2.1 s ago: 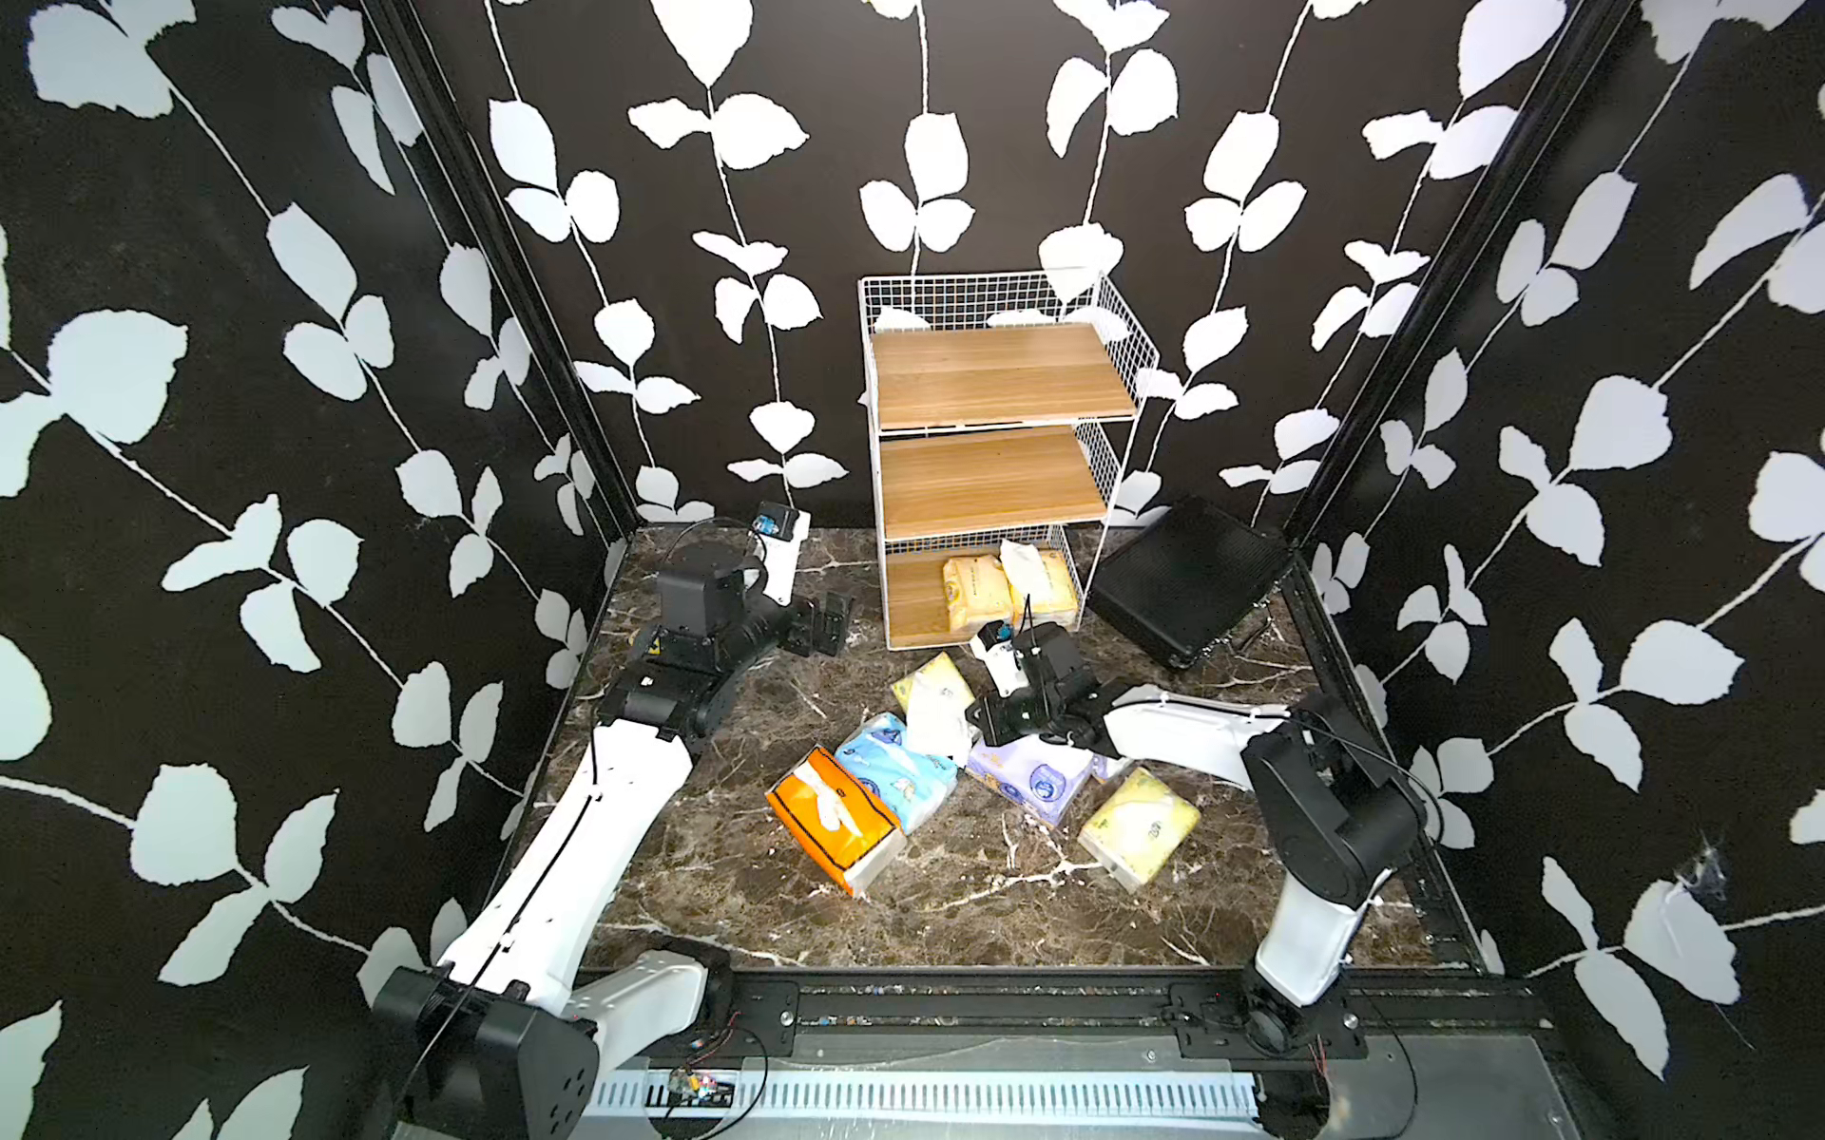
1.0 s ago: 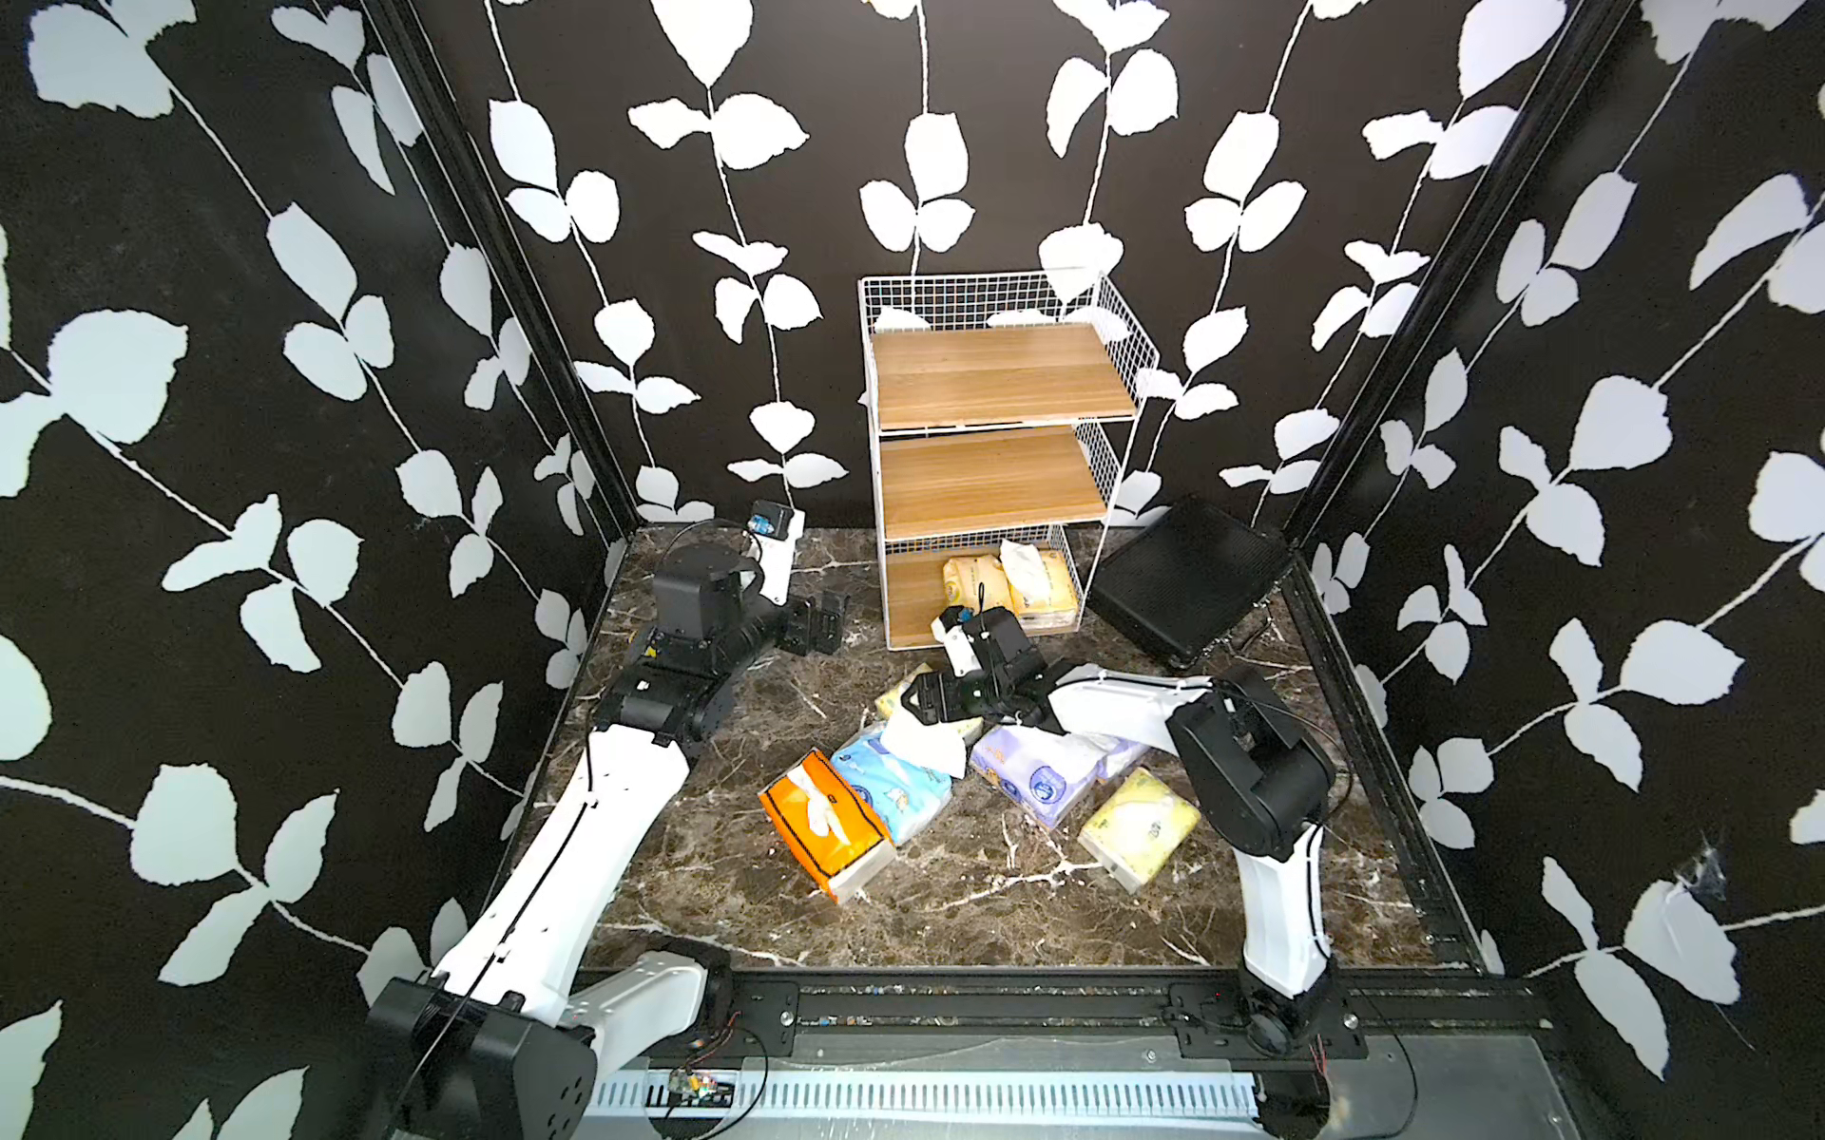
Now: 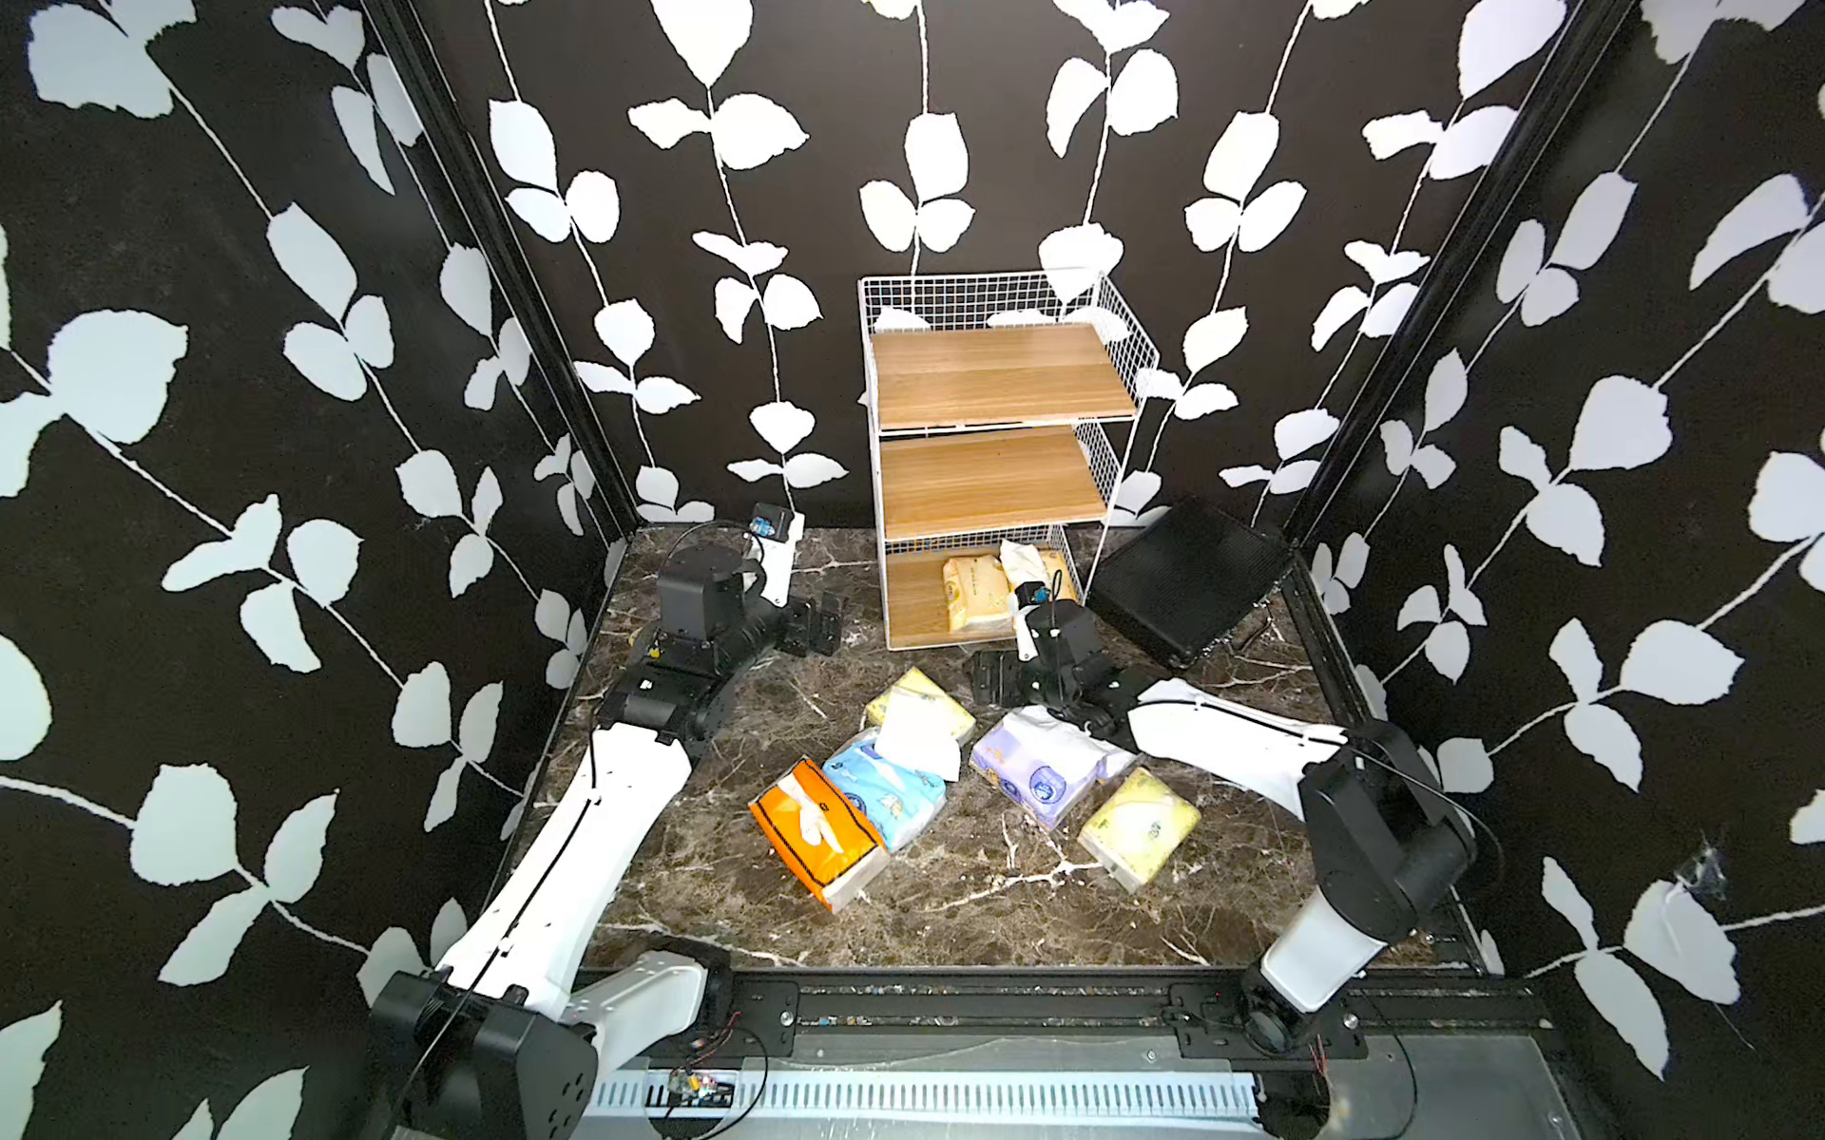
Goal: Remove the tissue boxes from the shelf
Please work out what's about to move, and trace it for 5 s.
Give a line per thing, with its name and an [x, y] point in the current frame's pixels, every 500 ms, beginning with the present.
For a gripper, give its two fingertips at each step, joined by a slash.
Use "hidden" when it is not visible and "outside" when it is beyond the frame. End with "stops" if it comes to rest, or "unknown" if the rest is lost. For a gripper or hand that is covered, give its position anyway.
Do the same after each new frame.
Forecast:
golden yellow tissue pack: [978, 593] [978, 593] [978, 593] [974, 591] [969, 593] [967, 601] [967, 601] [958, 598] [949, 594] [943, 608] [977, 660]
robot's left gripper: [777, 567]/[851, 590] [784, 569]/[857, 593] [796, 571]/[868, 597] [808, 573]/[879, 602] stops
robot's right gripper: [967, 667]/[1023, 663] [996, 615]/[1028, 633] [964, 587]/[1000, 606] [958, 590]/[984, 607] [969, 614]/[971, 615] [982, 651]/[983, 651] [971, 634]/[1015, 639] [955, 618]/[1003, 622] [964, 614]/[984, 615] [975, 621]/[977, 621] [1013, 677]/[1015, 677]

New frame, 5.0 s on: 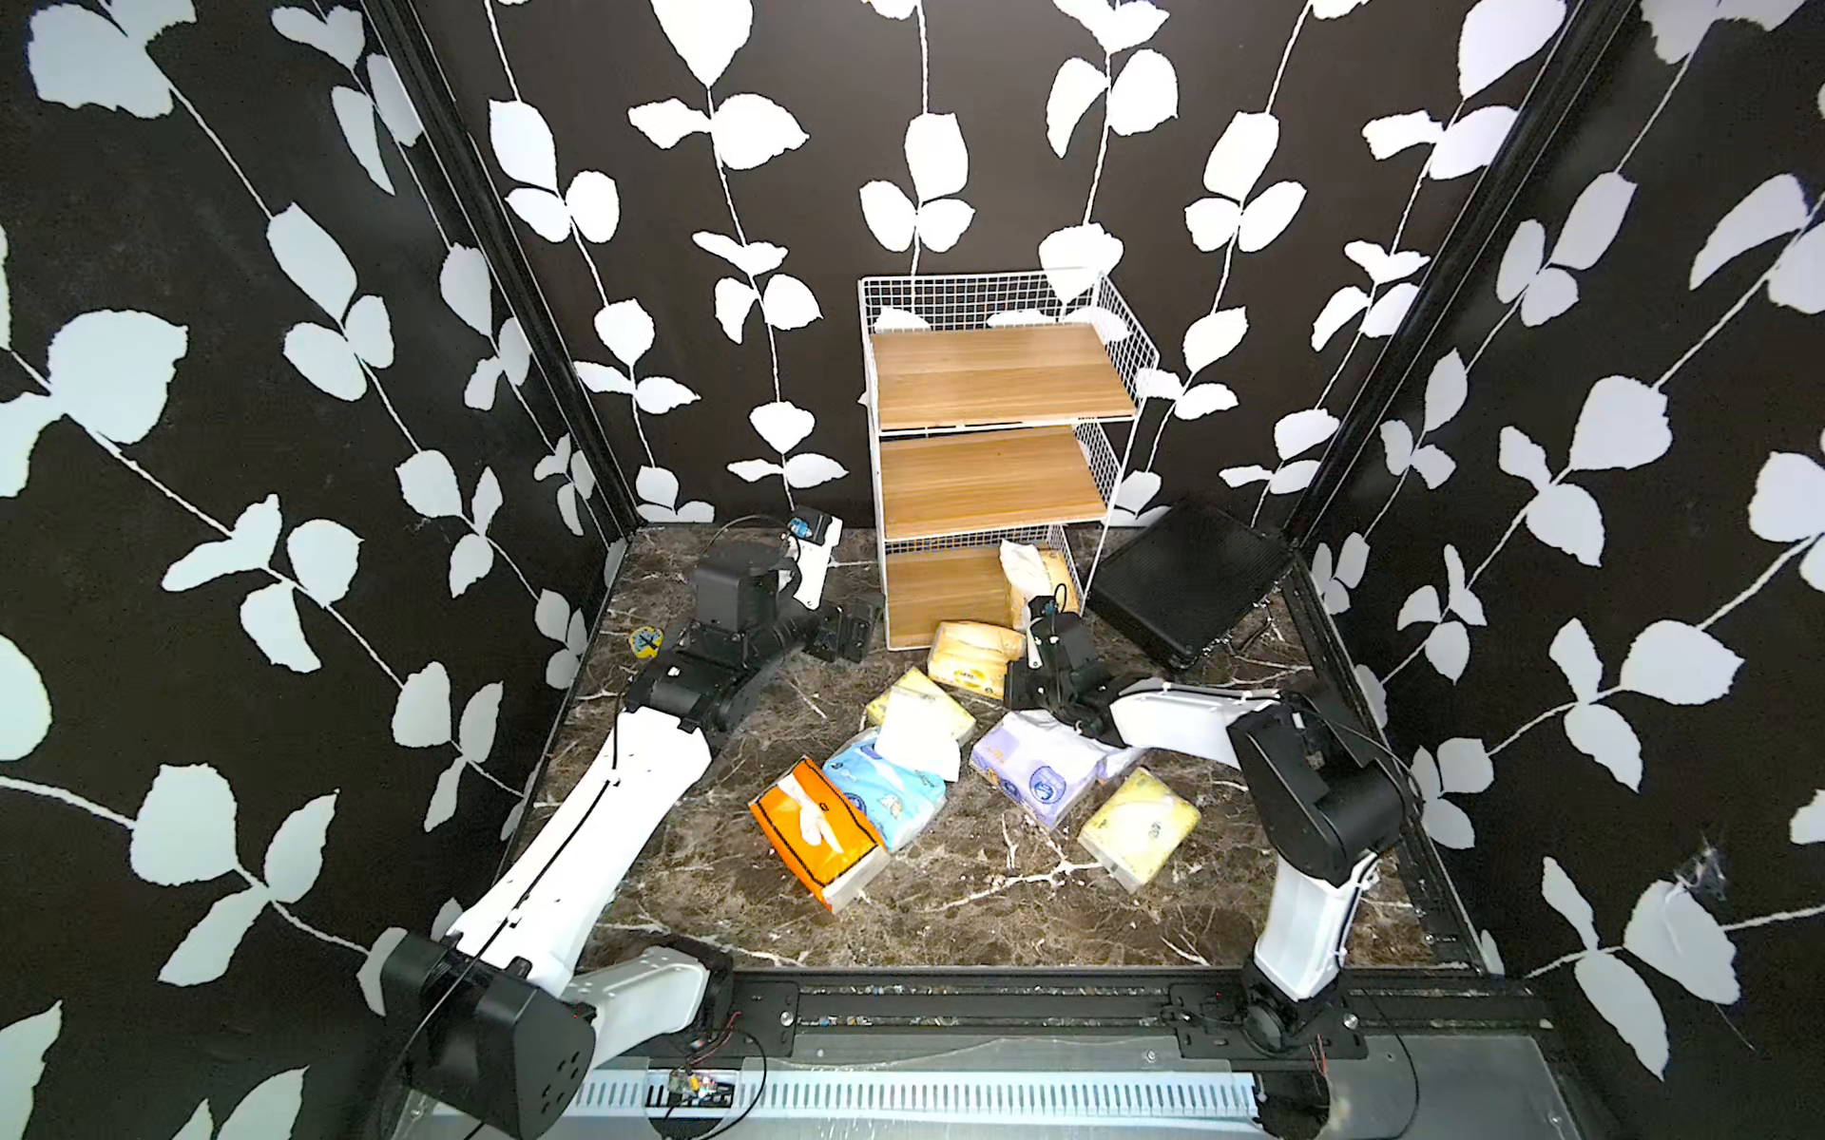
golden yellow tissue pack: [975, 658] [994, 688] stops
pale orange tissue pack: [1041, 584] [1041, 584] [1041, 584] [1041, 584] [1041, 584] [1039, 584] [1036, 581] [1030, 573] [1008, 578] [1001, 589] [999, 590]
robot's left gripper: [812, 574]/[883, 600] [783, 582]/[860, 591] [772, 635]/[849, 643] [807, 610]/[879, 638] [815, 623]/[884, 655] [844, 569]/[911, 592] [869, 554]/[932, 578] stops
robot's right gripper: [1011, 673]/[1013, 673] [1027, 710]/[1029, 710] [1020, 680]/[1064, 673] [1022, 628]/[1058, 638] [1014, 624]/[1049, 639] [1030, 602]/[1065, 620] [1027, 599]/[1059, 622] [1019, 594]/[1045, 613] [1024, 606]/[1025, 607] [1008, 615]/[1039, 629] [1005, 612]/[1043, 629]

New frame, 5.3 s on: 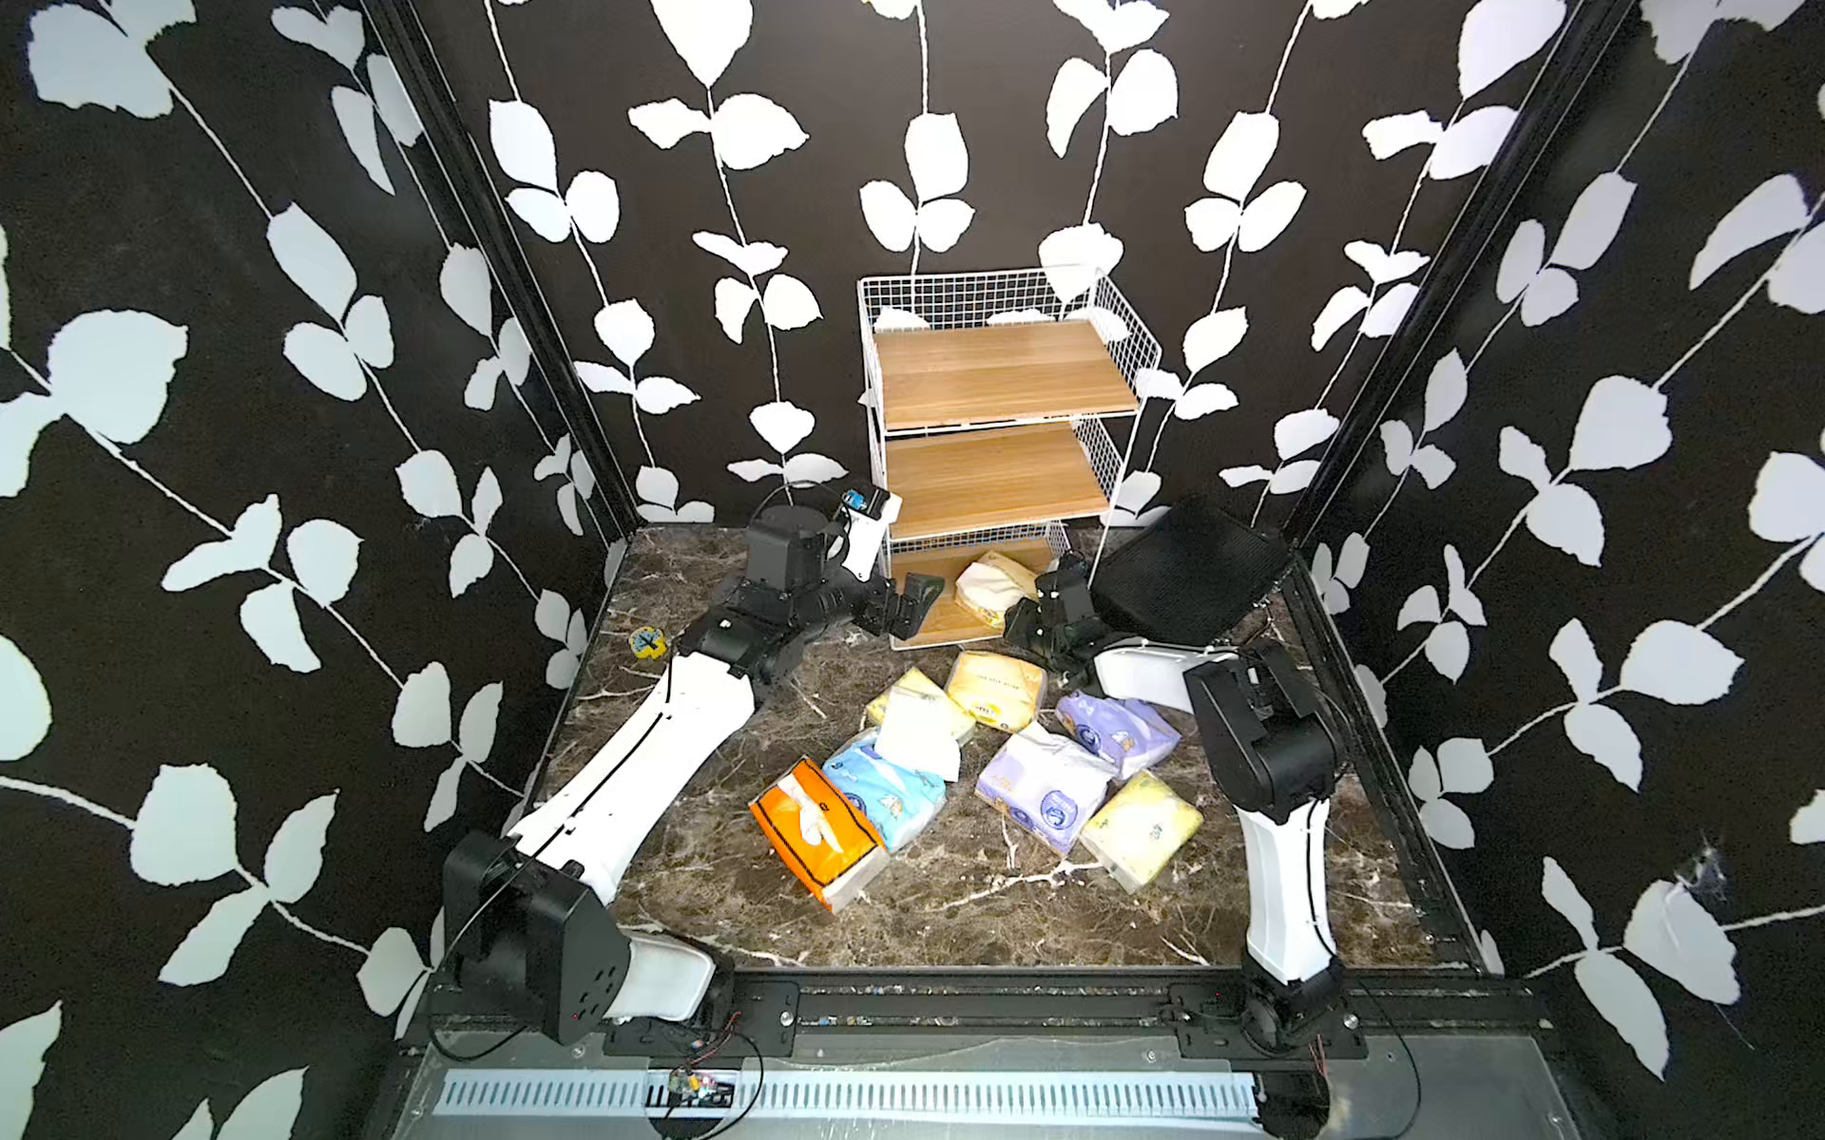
pale orange tissue pack: [998, 590] [1001, 608] [996, 621] [973, 709] [985, 820] [988, 854] stops
robot's left gripper: [881, 552]/[942, 584] [872, 554]/[935, 587] [836, 533]/[909, 554] [796, 565]/[875, 572] [764, 594]/[845, 593] [749, 608]/[831, 606] [722, 616]/[809, 614] [697, 643]/[782, 641] [686, 696]/[764, 697] [711, 688]/[780, 696] [703, 669]/[772, 673]
robot's right gripper: [1008, 612]/[1026, 620] [1025, 626]/[1027, 627] [1027, 637]/[1030, 637] [1024, 702]/[1026, 702] [1034, 833]/[1037, 832] [1031, 866]/[1033, 866] [1004, 862]/[1064, 839] [1103, 690]/[1180, 685] [1206, 692]/[1286, 705] [1202, 687]/[1278, 699] [1199, 688]/[1272, 699]

